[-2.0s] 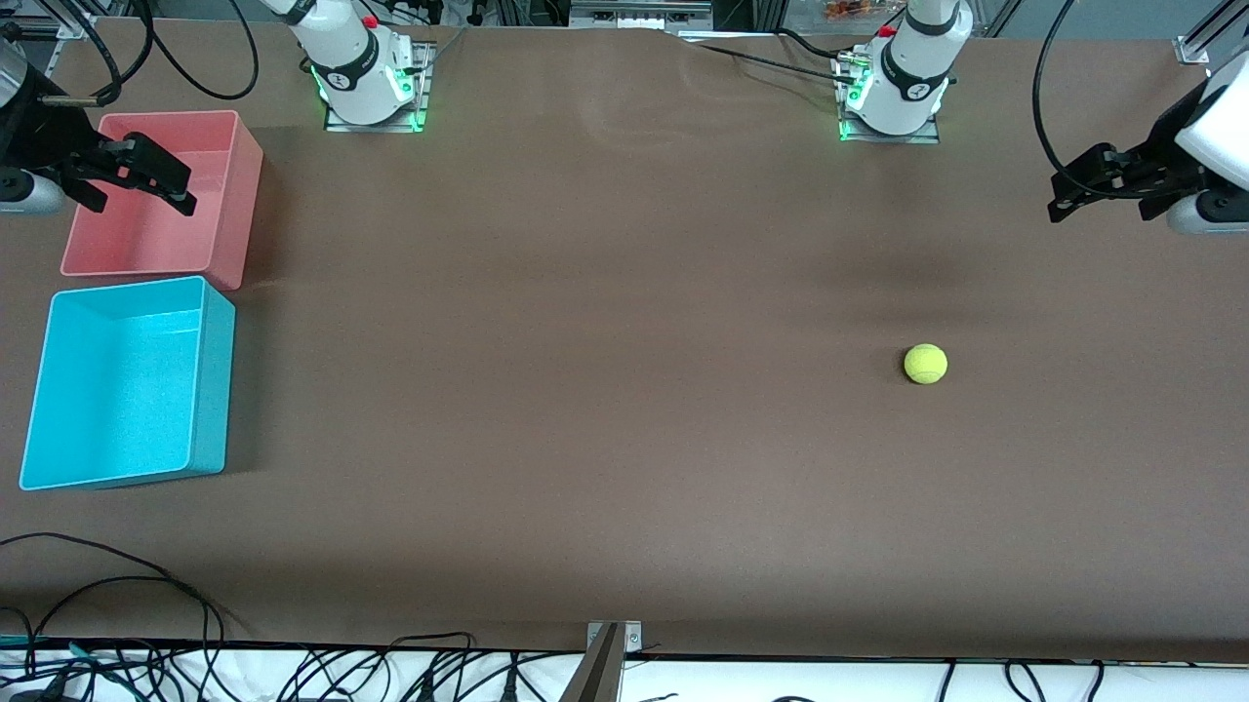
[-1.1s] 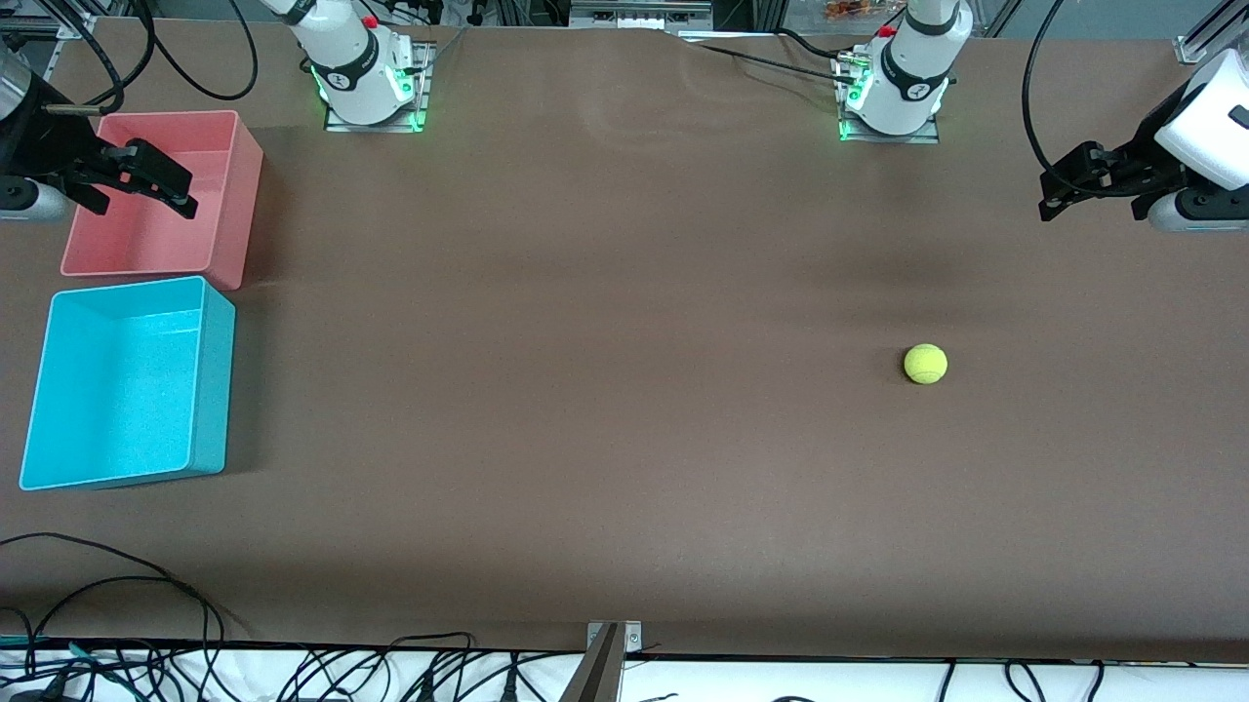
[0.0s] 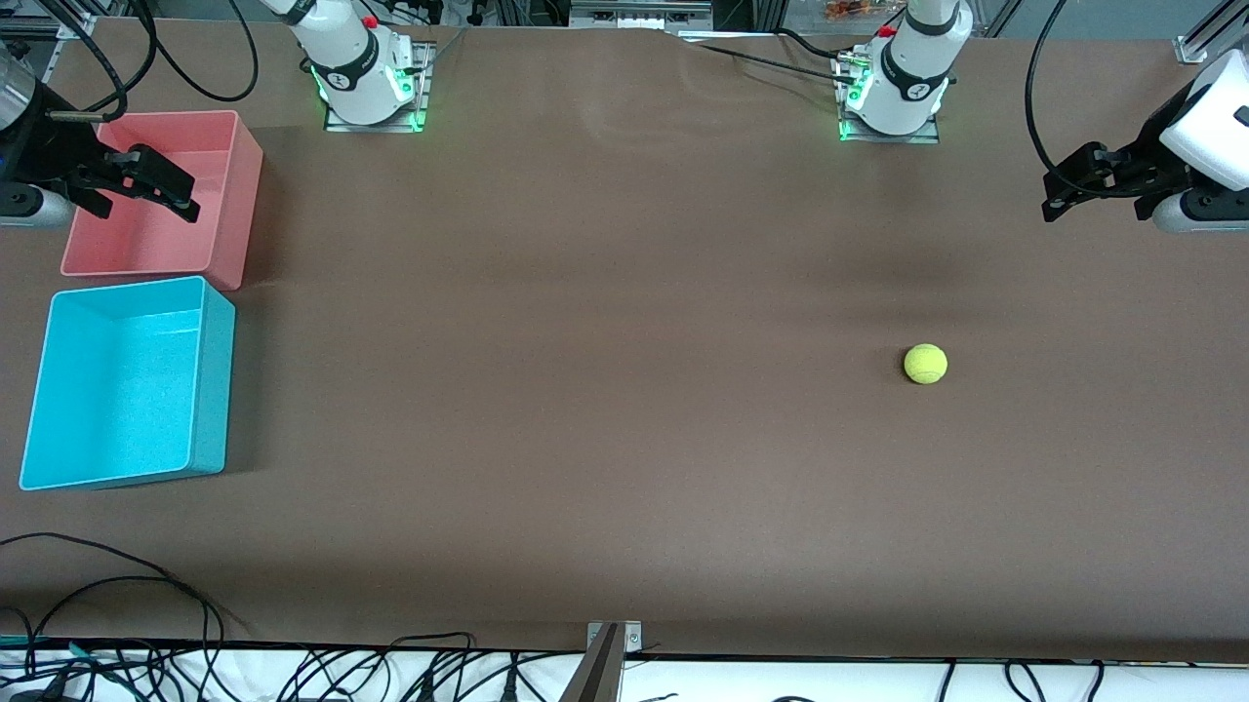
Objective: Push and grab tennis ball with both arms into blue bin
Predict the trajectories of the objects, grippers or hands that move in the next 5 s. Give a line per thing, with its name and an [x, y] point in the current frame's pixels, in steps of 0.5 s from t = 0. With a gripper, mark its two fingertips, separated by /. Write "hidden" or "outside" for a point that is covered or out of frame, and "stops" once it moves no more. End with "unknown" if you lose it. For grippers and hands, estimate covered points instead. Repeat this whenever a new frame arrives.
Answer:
robot's left gripper: [1050, 211]/[1134, 210] [1050, 211]/[1134, 210] [1050, 211]/[1134, 210] [1050, 211]/[1134, 210] [1050, 211]/[1134, 210] [1050, 211]/[1134, 210] [1042, 210]/[1126, 210] [1036, 211]/[1120, 211] [1041, 235]/[1125, 234] [1032, 239]/[1114, 237] [1014, 285]/[1083, 281]

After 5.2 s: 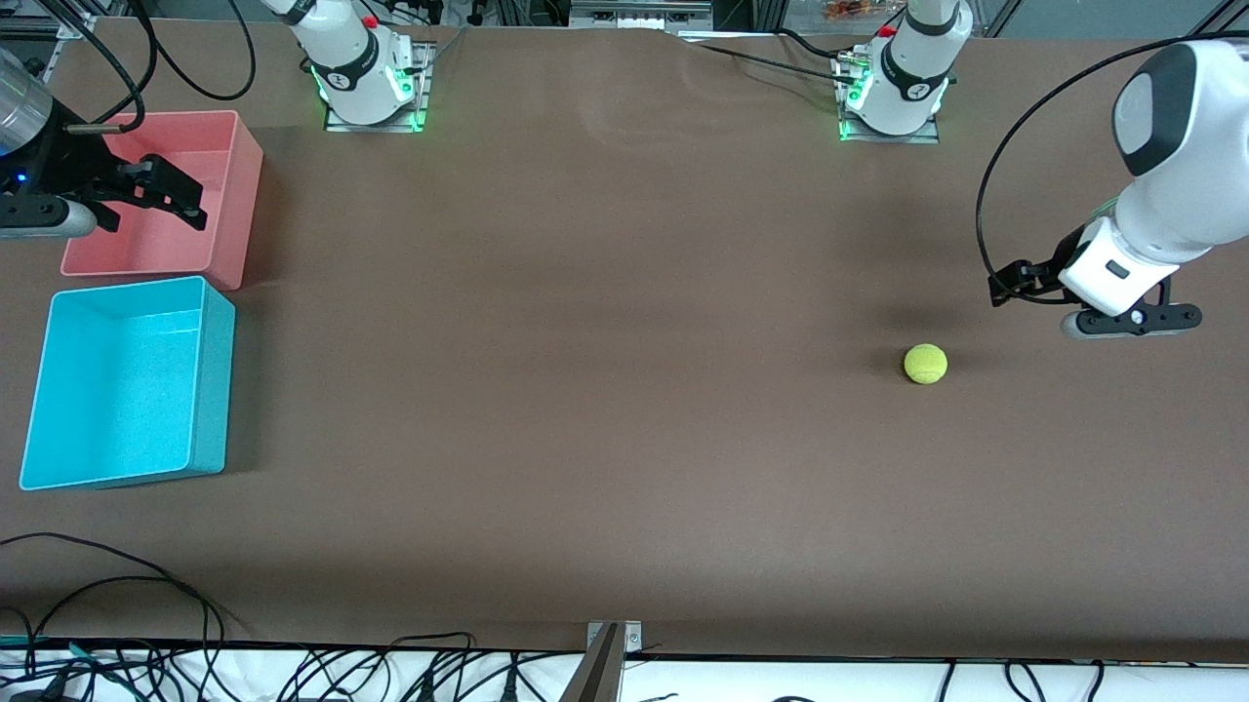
yellow tennis ball: [925, 363] [925, 363] [925, 363] [925, 363] [925, 363] [925, 363] [925, 363] [925, 363] [925, 363] [815, 363] [704, 363]
robot's left gripper: [997, 297]/[1063, 293] [967, 316]/[1027, 313] [954, 318]/[990, 317] [965, 316]/[965, 316] [975, 332]/[975, 332] [973, 343]/[973, 344] [977, 356]/[977, 356] [969, 362]/[969, 363] [958, 366]/[958, 367] [859, 373]/[859, 374] [867, 380]/[867, 380]
robot's right gripper: [119, 225]/[199, 222] [119, 225]/[198, 224] [117, 226]/[195, 225] [122, 234]/[200, 233] [122, 240]/[200, 237] [123, 242]/[200, 240] [129, 248]/[206, 245] [121, 251]/[199, 245] stops

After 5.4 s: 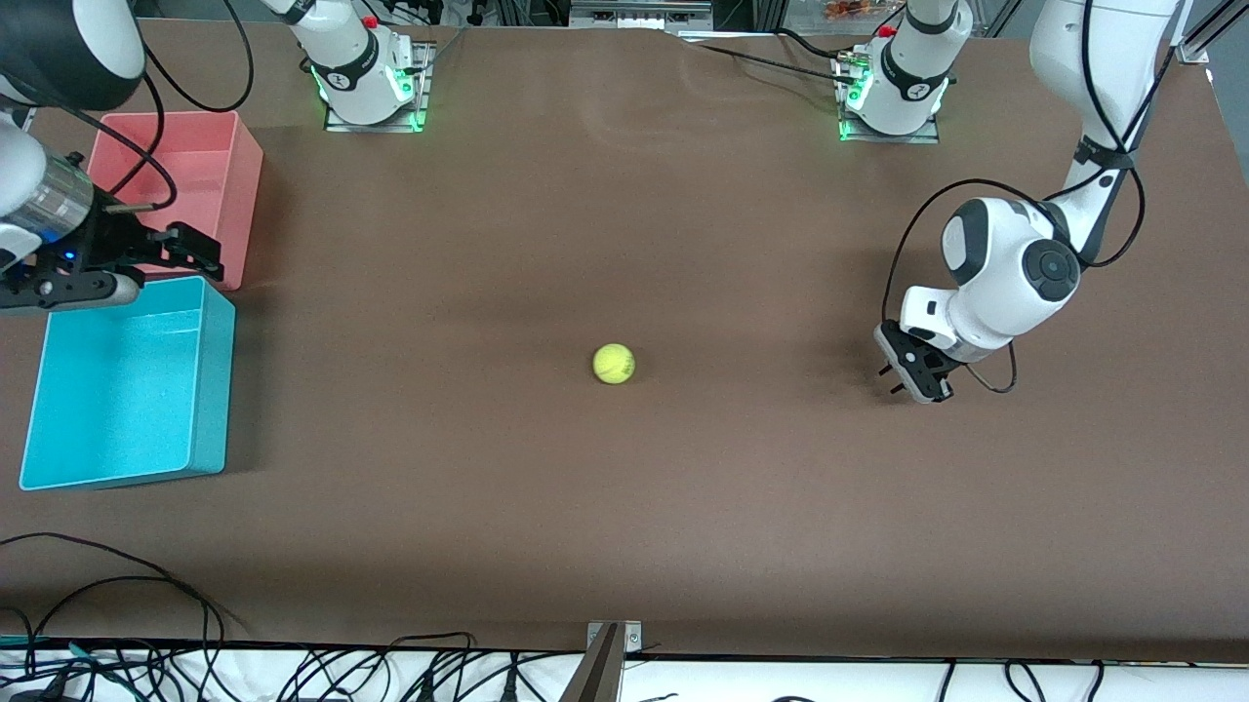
yellow tennis ball: [613, 363] [519, 369] [439, 377] [381, 384] [335, 393] [301, 400] [282, 405] [279, 409] [285, 406] [286, 406] [270, 398]
robot's left gripper: [886, 374]/[896, 389] [909, 343]/[940, 389] [929, 333]/[963, 378] [949, 328]/[989, 374] [983, 308]/[1029, 352] [1017, 288]/[1071, 332] [1041, 266]/[1100, 307] [1072, 239]/[1141, 274] [1086, 207]/[1168, 228] [1066, 184]/[1152, 190] [1060, 174]/[1147, 174]
robot's right gripper: [145, 281]/[218, 274] [193, 315]/[258, 298] [267, 342]/[323, 316] [311, 363]/[358, 327] [320, 392]/[360, 353] [295, 423]/[333, 380] [247, 429]/[284, 385] [254, 424]/[287, 380] [265, 419]/[293, 384] stops

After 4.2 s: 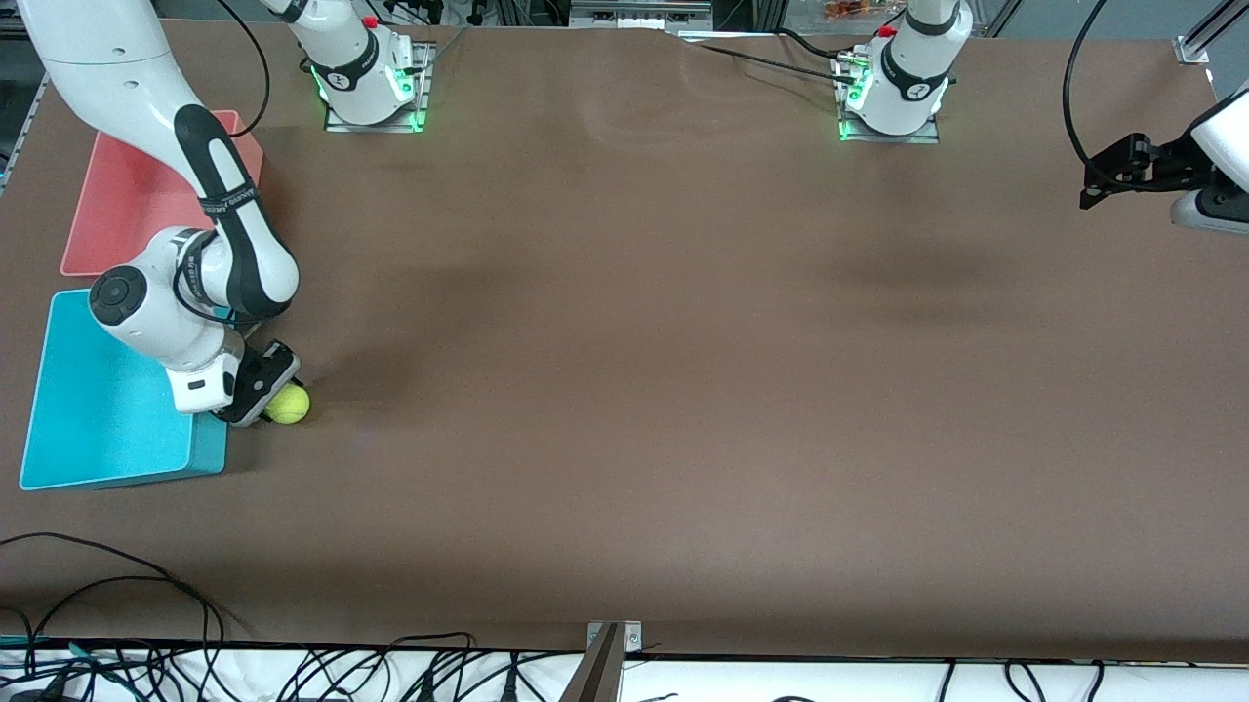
yellow tennis ball: [287, 404] [285, 407] [259, 391] [182, 363] [139, 344] [163, 343] [178, 344] stops
robot's left gripper: [1086, 199]/[1170, 212] [1055, 175]/[1143, 176] stops
robot's right gripper: [268, 418]/[296, 386] [269, 419]/[294, 392] [243, 404]/[269, 373] [145, 375]/[174, 341] [121, 358]/[145, 325] [153, 355]/[171, 324] [154, 362]/[177, 322] [111, 373]/[150, 324] [135, 347]/[184, 301] [130, 305]/[192, 267] [92, 270]/[171, 254]

